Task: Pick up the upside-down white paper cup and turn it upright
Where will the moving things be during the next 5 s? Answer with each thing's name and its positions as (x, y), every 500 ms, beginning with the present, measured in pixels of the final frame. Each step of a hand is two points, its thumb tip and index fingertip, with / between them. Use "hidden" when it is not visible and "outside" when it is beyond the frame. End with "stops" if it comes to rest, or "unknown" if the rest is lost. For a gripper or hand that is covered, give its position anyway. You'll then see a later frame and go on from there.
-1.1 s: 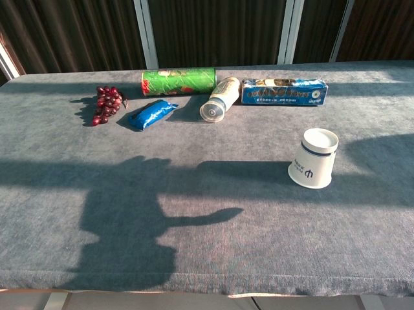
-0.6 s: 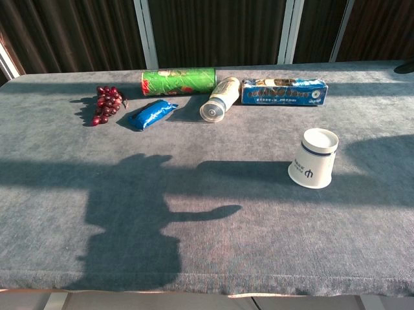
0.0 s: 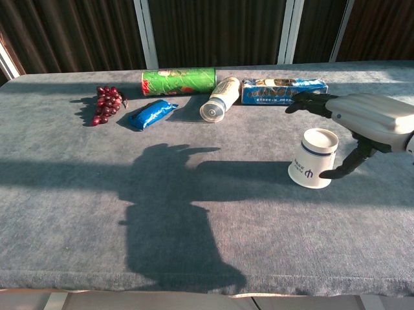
white paper cup: (314, 160) (315, 156) (309, 152) (296, 161) (299, 159) (298, 157) (299, 157) (295, 154) (291, 155) (298, 168) (297, 169)
five-fingered robot hand: (320, 176)/(286, 112) (301, 161)/(290, 141) (294, 149)/(290, 138) (294, 152)/(281, 141) (311, 161)/(287, 129) (312, 187)/(280, 125) (291, 179)/(271, 138) (281, 173)/(270, 141) (277, 169)/(269, 137) (291, 181)/(276, 150) (302, 178)/(274, 139)

